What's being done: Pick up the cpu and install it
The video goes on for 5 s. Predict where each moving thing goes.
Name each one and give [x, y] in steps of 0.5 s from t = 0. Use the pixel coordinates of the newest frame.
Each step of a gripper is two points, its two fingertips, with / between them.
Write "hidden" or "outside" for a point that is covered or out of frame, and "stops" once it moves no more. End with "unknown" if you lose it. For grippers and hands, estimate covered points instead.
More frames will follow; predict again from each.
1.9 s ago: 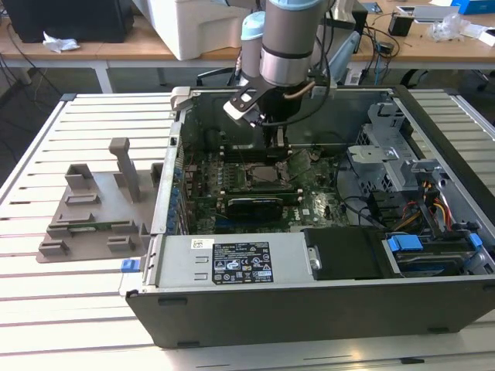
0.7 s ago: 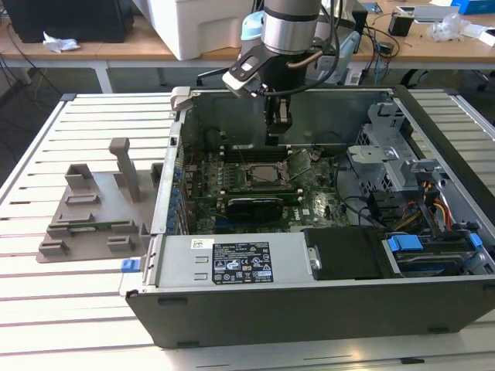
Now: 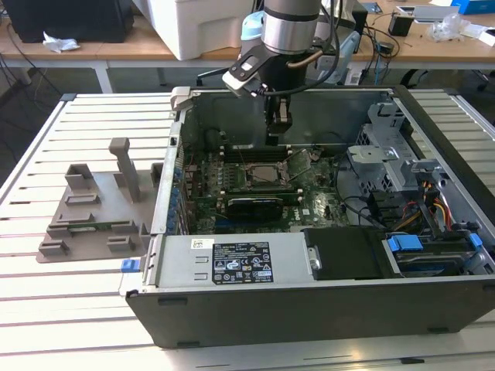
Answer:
gripper: [267, 147]/[267, 147] [269, 147]/[269, 147] [276, 147]/[276, 146] [281, 146]/[281, 146] [294, 146]/[294, 146] [303, 147]/[303, 147] [307, 151]/[307, 151] [311, 153]/[311, 152] [313, 155]/[313, 155] [313, 159]/[313, 159] [311, 162]/[311, 162]

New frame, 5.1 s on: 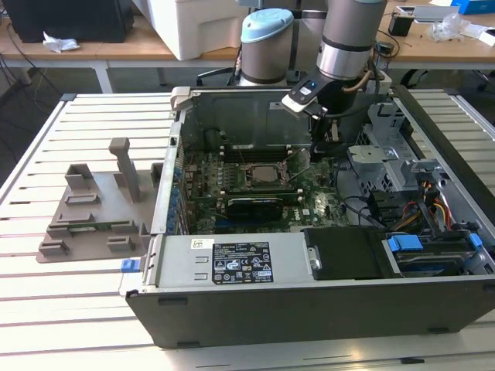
metal CPU socket cover: [297, 164] [295, 163] [294, 163] [292, 162] [288, 161] [286, 161] [285, 161] [282, 162] [277, 165] [273, 169] [268, 172]
gripper: [311, 162]/[310, 162] [308, 162]/[308, 162] [307, 162]/[307, 162] [303, 162]/[303, 162] [298, 162]/[298, 162] [295, 162]/[295, 162] [292, 162]/[292, 162] [290, 163]/[290, 162] [287, 163]/[287, 162] [283, 163]/[283, 163] [276, 166]/[276, 166]

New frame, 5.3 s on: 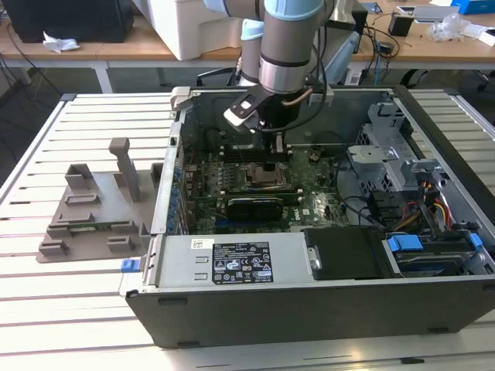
gripper: [268, 170]/[268, 170] [254, 174]/[254, 174] [249, 175]/[249, 175] [249, 176]/[249, 175] [254, 173]/[254, 172] [263, 171]/[263, 171] [264, 160]/[264, 160] [265, 149]/[265, 148] stops

